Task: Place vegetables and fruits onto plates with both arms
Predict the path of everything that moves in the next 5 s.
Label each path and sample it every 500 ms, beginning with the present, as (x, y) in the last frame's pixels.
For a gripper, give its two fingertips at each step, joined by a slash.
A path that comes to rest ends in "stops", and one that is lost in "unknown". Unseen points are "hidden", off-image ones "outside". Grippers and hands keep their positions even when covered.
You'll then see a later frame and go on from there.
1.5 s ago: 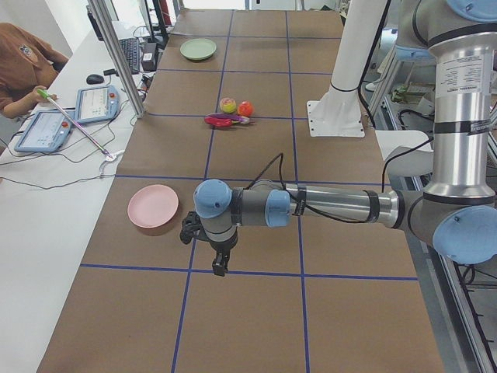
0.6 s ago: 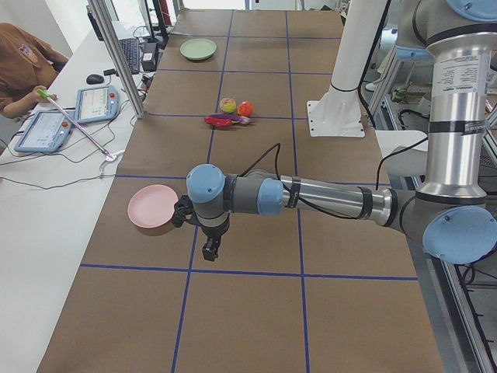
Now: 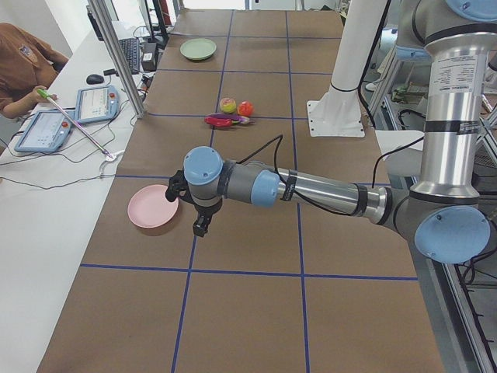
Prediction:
robot's left gripper: (204, 229)/(216, 205) (188, 189)/(201, 167) (201, 167)/(208, 146) (214, 148)/(216, 129) (221, 131)/(221, 115) (217, 129)/(217, 114) (219, 128)/(219, 115) (219, 128)/(219, 117) (220, 128)/(220, 118) stops

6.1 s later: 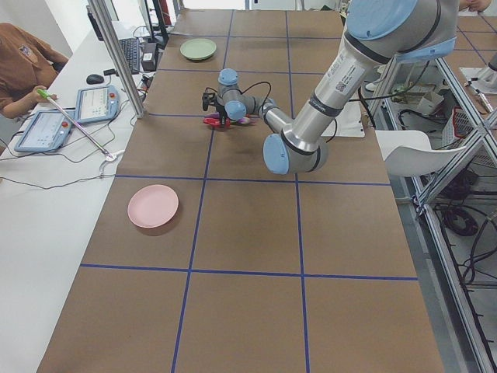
red chili pepper: (218, 123) (203, 124) (188, 126) (175, 136) (161, 154) (147, 183) (147, 196) (150, 206) (151, 210) stops
robot's left gripper: (221, 127)/(221, 122) (207, 125)/(207, 120) (193, 128)/(193, 122) (174, 146)/(175, 140) (158, 169)/(160, 163) (150, 190)/(152, 184) (145, 205)/(147, 200) (147, 209)/(150, 204) (144, 210)/(150, 196) (141, 206)/(148, 192) (139, 205)/(146, 191)
robot's right gripper: (257, 5)/(258, 0) (252, 3)/outside (243, 7)/(243, 2) (231, 18)/(232, 13) (223, 40)/(225, 33) (220, 59)/(223, 53) (220, 74)/(224, 67) (218, 80)/(223, 72) (216, 92)/(221, 84) (221, 102)/(225, 92) (224, 106)/(228, 96)

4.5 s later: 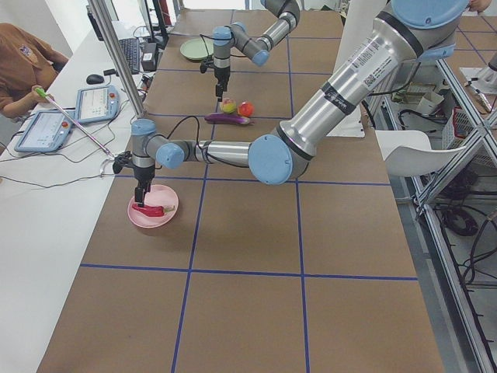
yellow-pink peach: (228, 106) (228, 106) (226, 103) (224, 100) (222, 97) (216, 80) (209, 61) (202, 42) (202, 39) stops
robot's left gripper: (141, 207)/(148, 193) (140, 205)/(146, 191) (139, 197)/(146, 183) (143, 182)/(149, 167) (153, 166)/(156, 152) (186, 134)/(187, 120) (209, 113)/(209, 100) (215, 112)/(215, 99) (217, 118)/(217, 106) (219, 121)/(220, 110) (219, 120)/(219, 113)
robot's right gripper: (220, 102)/(225, 92) (224, 105)/(228, 96) (227, 109)/(231, 98) (228, 109)/(232, 99) (224, 104)/(228, 96) (209, 82)/(214, 75) (205, 61)/(208, 55) (205, 47)/(207, 40) (204, 41)/(204, 34) stops

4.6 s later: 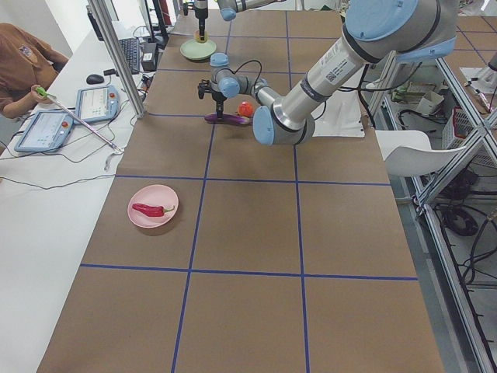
purple eggplant: (228, 119) (221, 115) (209, 112) (192, 108) (175, 113) (161, 137) (147, 162) (140, 181) (148, 189) (155, 196) (154, 196)
yellow-pink peach: (201, 37) (201, 38) hidden hidden hidden hidden hidden (199, 50) stops
robot's left gripper: (220, 122)/(220, 111) (217, 119)/(217, 113) (201, 112)/(202, 107) (185, 105)/(186, 99) (161, 114)/(163, 110) (142, 139)/(146, 135) (130, 166)/(133, 162) (131, 182)/(134, 178) (141, 194)/(144, 190) (135, 195)/(144, 185) (132, 178)/(142, 168)
robot's right gripper: (204, 41)/(204, 34) (204, 42)/(204, 35) (203, 47)/(202, 39) (201, 52)/(201, 44) (200, 49)/(200, 40) (205, 43)/(206, 35) (214, 55)/(218, 48) (224, 66)/(228, 58) (228, 70)/(231, 62) (233, 77)/(236, 69) (239, 88)/(242, 79)

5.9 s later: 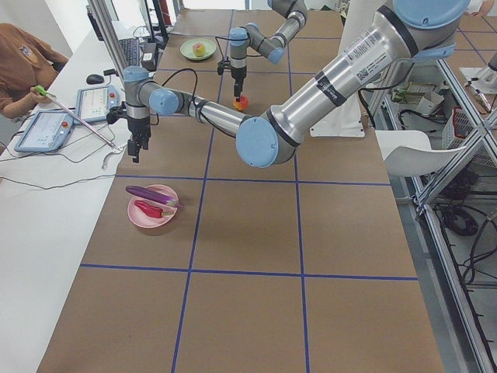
red round fruit: (241, 103) (241, 103) (241, 103) (241, 102) (237, 96) (229, 82) (217, 62) (212, 41) (207, 25) (204, 29) (202, 32)
robot's left gripper: (136, 162)/(146, 151) (138, 161)/(147, 149) (139, 158)/(148, 146) (141, 156)/(150, 144) (150, 161)/(161, 148) (175, 180)/(188, 164) (188, 192)/(201, 175) (190, 208)/(204, 191) (199, 232)/(214, 212) (203, 238)/(218, 217) (202, 238)/(217, 216)
robot's right gripper: (238, 102)/(241, 93) (240, 104)/(242, 95) (240, 107)/(242, 97) (239, 108)/(241, 100) (237, 102)/(239, 95) (227, 88)/(231, 81) (215, 67)/(218, 60) (208, 41)/(208, 34) (209, 29)/(207, 24) (205, 33)/(202, 28) (202, 37)/(199, 30)

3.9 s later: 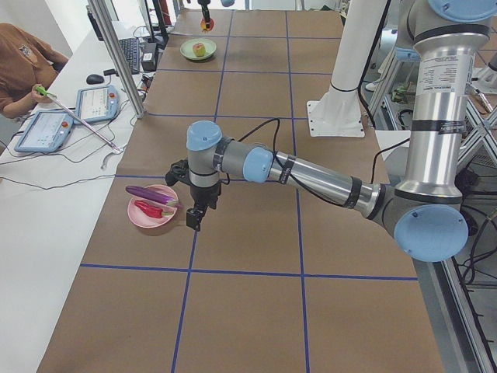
red round fruit: (207, 24) (205, 28) (202, 31) (200, 35) (197, 39) stops
robot's left gripper: (196, 228)/(211, 208) (203, 238)/(218, 217) (202, 238)/(217, 216) (201, 237)/(216, 216) (201, 237)/(216, 216) (201, 239)/(216, 217) (202, 242)/(219, 221) (204, 247)/(221, 225) (208, 262)/(223, 238) (221, 275)/(235, 249) (224, 277)/(236, 251)
robot's right gripper: (209, 30)/(207, 24) (206, 33)/(203, 27) (202, 36)/(199, 29) (202, 40)/(199, 33) (201, 39)/(198, 32) (203, 20)/(201, 14) (221, 0)/outside outside outside (253, 4)/outside (254, 4)/outside

